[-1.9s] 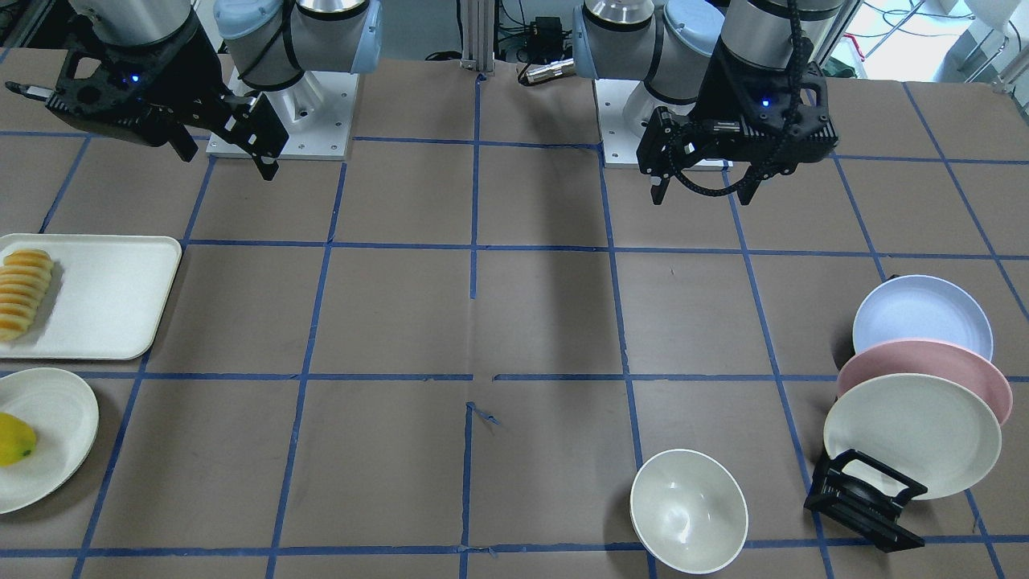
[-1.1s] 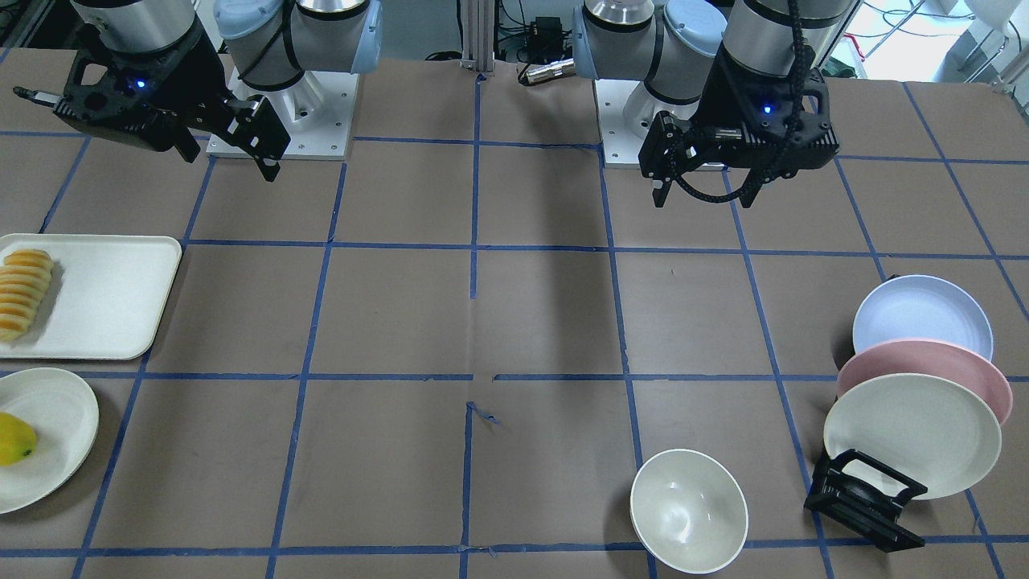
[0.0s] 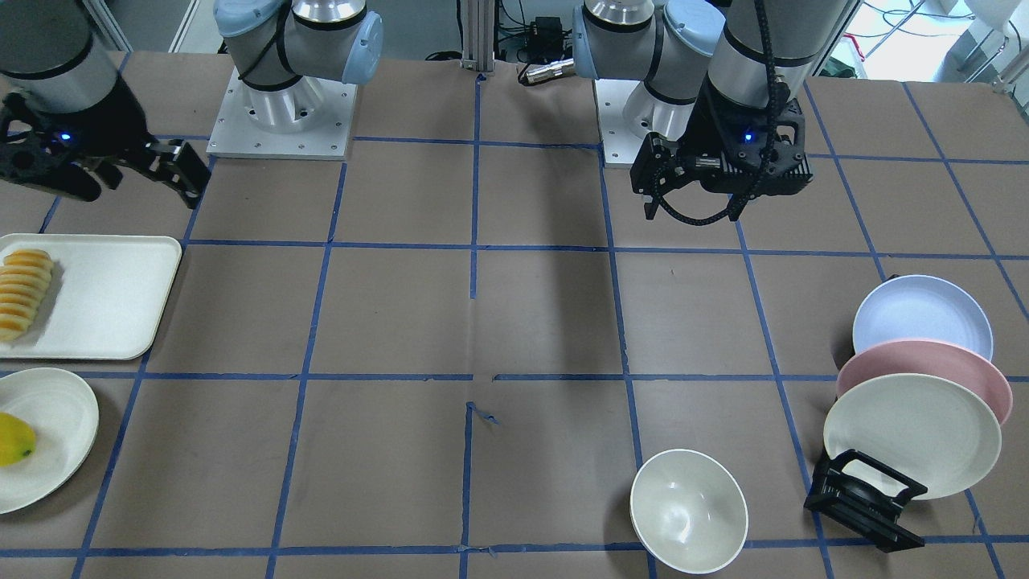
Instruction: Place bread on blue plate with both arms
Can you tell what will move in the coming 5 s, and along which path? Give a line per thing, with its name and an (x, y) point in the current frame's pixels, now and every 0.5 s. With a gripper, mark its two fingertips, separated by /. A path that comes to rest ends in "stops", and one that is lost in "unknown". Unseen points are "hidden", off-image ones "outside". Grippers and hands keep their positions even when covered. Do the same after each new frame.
robot's left gripper: (728, 217)/(653, 216) (733, 226)/(657, 225) (726, 216)/(649, 212) (750, 221)/(672, 217) (965, 225)/(905, 242) (1023, 214)/(990, 240) (1006, 262)/(985, 288) (991, 286)/(977, 315) (982, 295)/(968, 322) (972, 298)/(959, 323) (962, 303)/(955, 316)
robot's right gripper: (165, 201)/(90, 183) (88, 210)/(16, 201) (73, 224)/(7, 221) (45, 249)/outside (40, 269)/outside (41, 281)/outside (37, 287)/outside (14, 283)/(5, 283) outside outside (19, 268)/(11, 268)

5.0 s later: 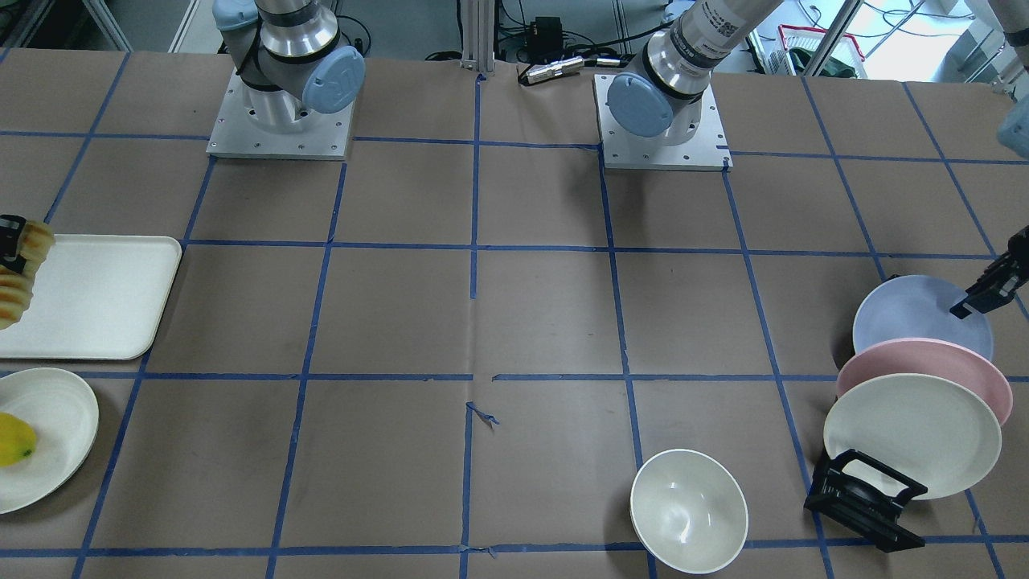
ridged yellow bread: (15, 275) (22, 269) (64, 269) (111, 269) (159, 270) (220, 277) (287, 297) (354, 317) (421, 337) (448, 345) (473, 353)
blue plate: (923, 323) (932, 320) (891, 319) (846, 317) (787, 323) (643, 379) (548, 374) (519, 369) (496, 364) stops
robot's left gripper: (962, 303)/(954, 316) (965, 300)/(965, 300) (986, 282)/(986, 282) (979, 228)/(979, 228) (841, 292)/(841, 292) (703, 342)/(703, 342) (602, 344)/(602, 344) (573, 341)/(573, 341) (551, 333)/(549, 333) (627, 336)/(587, 341) (744, 284)/(675, 287)
robot's right gripper: (18, 268)/(11, 268) (28, 261)/(20, 261) (62, 255)/(54, 254) (113, 252)/(105, 251) (168, 256)/(160, 255) (229, 262)/(222, 261) (296, 276)/(289, 275) (380, 304)/(373, 303) (428, 320)/(421, 320) (460, 334)/(454, 333) (487, 344)/(481, 344)

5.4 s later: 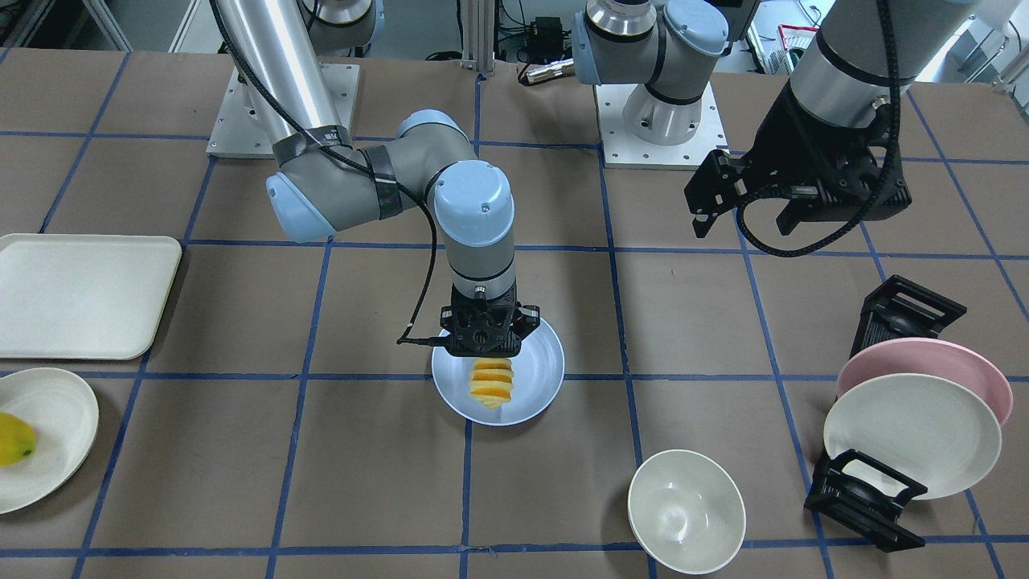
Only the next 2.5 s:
robot's left gripper: (775, 231)/(700, 233) (762, 217)/(686, 217) (750, 220)/(673, 218) (733, 216)/(655, 208) (737, 222)/(660, 216) (737, 246)/(661, 240)
robot's right gripper: (497, 347)/(489, 347) (520, 343)/(474, 343) (437, 308)/(371, 307) (290, 261)/(217, 249) (259, 205)/(184, 189) (281, 193)/(206, 182)

